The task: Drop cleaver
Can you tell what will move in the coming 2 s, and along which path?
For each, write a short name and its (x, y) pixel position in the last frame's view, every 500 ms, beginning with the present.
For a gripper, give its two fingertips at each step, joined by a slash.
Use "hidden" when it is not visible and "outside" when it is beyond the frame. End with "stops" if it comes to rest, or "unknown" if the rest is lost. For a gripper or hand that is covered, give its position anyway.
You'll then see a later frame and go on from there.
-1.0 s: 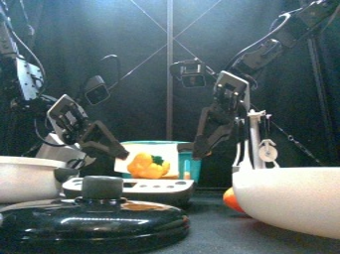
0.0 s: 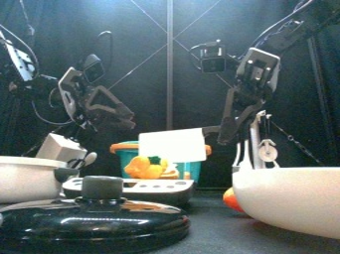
white cleaver with black handle: (176, 144) (178, 144) (176, 149) (171, 160) (174, 172)
left gripper: (132, 127)/(133, 115) (125, 120)/(124, 109) (112, 111)/(110, 100) (102, 113)/(100, 102) (101, 119)/(99, 107)
right gripper: (221, 144)/(226, 142) (219, 144)/(223, 142) (212, 149)/(216, 147) (204, 158)/(209, 156) (206, 169)/(210, 166)

